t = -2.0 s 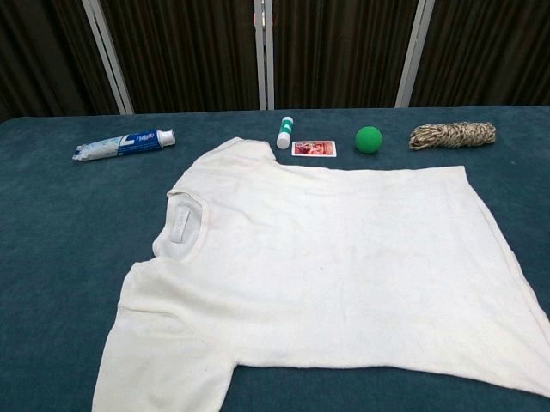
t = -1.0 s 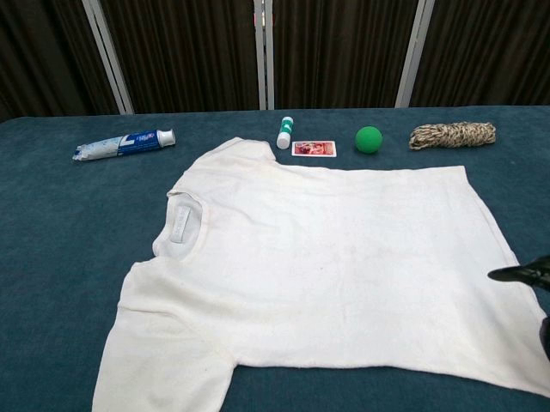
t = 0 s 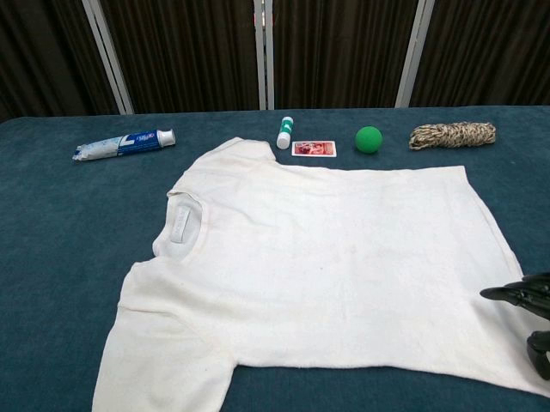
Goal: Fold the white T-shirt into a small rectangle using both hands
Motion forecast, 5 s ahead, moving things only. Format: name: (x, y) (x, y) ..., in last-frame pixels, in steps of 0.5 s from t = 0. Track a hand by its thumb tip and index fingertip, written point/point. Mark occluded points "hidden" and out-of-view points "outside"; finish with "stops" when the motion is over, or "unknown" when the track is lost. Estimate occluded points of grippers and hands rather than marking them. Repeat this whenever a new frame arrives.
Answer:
white T-shirt: (315, 275) (315, 275) (315, 275) (315, 275) (315, 275) (315, 275) (315, 275) (315, 275) (315, 275) (313, 276) (310, 287)
left robot hand: outside outside outside (22, 350)/(59, 301) (78, 381)/(104, 343) (108, 382)/(125, 353) (121, 382)/(141, 357) (123, 382)/(137, 365) (121, 384)/(135, 368) (105, 390)/(118, 373) (73, 410)/(88, 405)
right robot hand: (548, 391)/(547, 378) (548, 381)/(548, 370) (548, 377)/(548, 365) (548, 378)/(548, 367) (548, 378)/(548, 367) (548, 376)/(548, 364) (548, 374)/(548, 362) (548, 374)/(548, 362) (548, 374)/(548, 363) (548, 375)/(548, 366) (548, 397)/(548, 386)

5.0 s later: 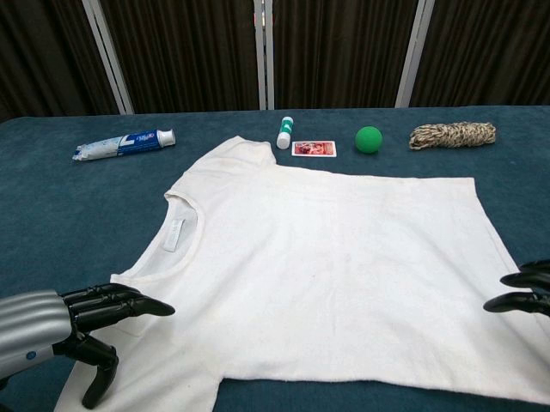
white T-shirt: (310, 287) (307, 300) (303, 311) (300, 320) (299, 325) (299, 325) (303, 312) (308, 290) (315, 274) (319, 262) (320, 253)
left robot hand: (73, 410)/(88, 405) (47, 410)/(64, 410) (23, 410)/(40, 410) (5, 410)/(20, 410) (0, 410)/(13, 410) (10, 410)/(23, 410) (44, 378)/(55, 374) (93, 293)/(105, 281) (131, 236)/(141, 225) (148, 204)/(156, 194) (156, 183)/(162, 174)
right robot hand: (548, 397)/(548, 386) (548, 408)/(548, 406) (548, 410)/(548, 410) (548, 410)/(548, 410) (548, 410)/(548, 410) (548, 410)/(548, 410) (548, 379)/(548, 370) (548, 295)/(544, 285) (523, 245)/(520, 235) (506, 223)/(502, 213) (492, 215)/(490, 206)

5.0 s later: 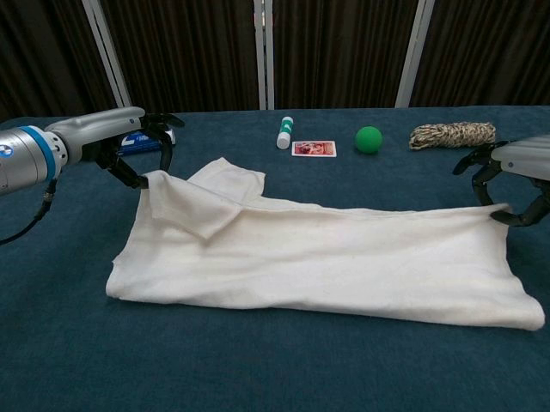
left robot hand: (156, 183)/(162, 174) (164, 179)/(170, 170) (164, 169)/(169, 161) (169, 171)/(174, 162) (172, 175)/(177, 165) (167, 184)/(177, 155) (145, 198)/(169, 128) (106, 203)/(139, 126) (140, 194)/(172, 122) (175, 185)/(199, 126) (203, 177)/(218, 146)
right robot hand: (492, 215)/(490, 206) (482, 208)/(480, 199) (482, 205)/(480, 197) (485, 209)/(477, 198) (501, 211)/(461, 168) (526, 204)/(479, 131) (548, 197)/(512, 125) outside outside outside outside

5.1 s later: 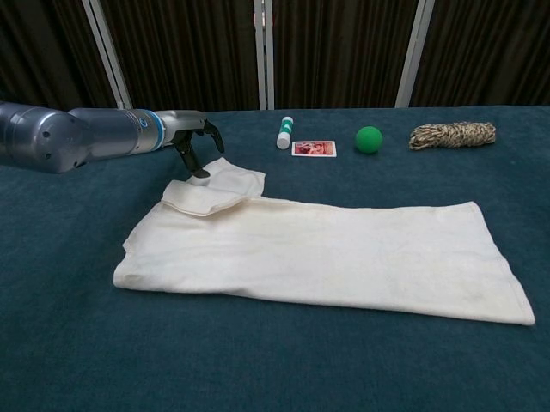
left robot hand: (208, 175)/(222, 151) (219, 182)/(232, 159) (221, 184)/(230, 166) (219, 181)/(224, 168) (218, 178)/(219, 169) (215, 174)/(217, 167) (211, 174)/(214, 167) (196, 183)/(198, 175) (186, 197)/(189, 189) (177, 213)/(188, 198) (148, 244)/(190, 202)

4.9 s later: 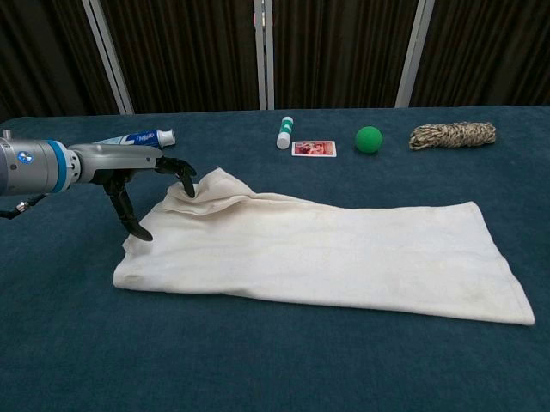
left robot hand: (150, 239)/(192, 196) (137, 267)/(186, 225) (121, 277)/(174, 235) (136, 227)/(183, 183) (208, 248)/(244, 208) (198, 278)/(242, 232) (162, 267)/(208, 212) (68, 172)/(107, 80) outside outside outside
right robot hand: outside outside outside outside outside outside outside outside (548, 219)/(544, 145) (541, 288)/(455, 217) (519, 279)/(441, 220)

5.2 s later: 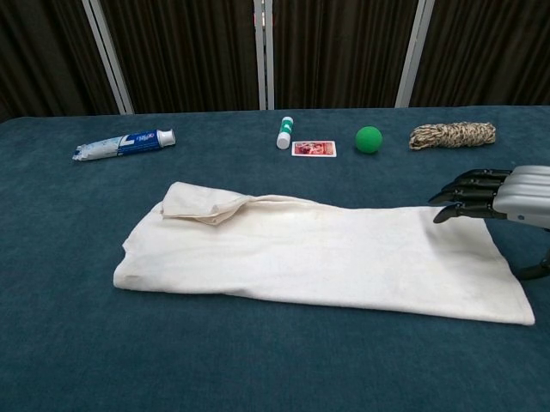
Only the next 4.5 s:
white T-shirt: (318, 251) (317, 251) (315, 251) (315, 251) (320, 251) (343, 251) (415, 255) (426, 257) (401, 253) (388, 251)
right robot hand: (511, 276)/(436, 221) (489, 270)/(416, 218) (478, 248)/(421, 211) (482, 247)/(457, 239) (493, 246)/(477, 240) (524, 242)/(511, 235) (548, 245)/(548, 237) (548, 243)/(548, 234) (503, 216)/(488, 212) (466, 198)/(449, 194)

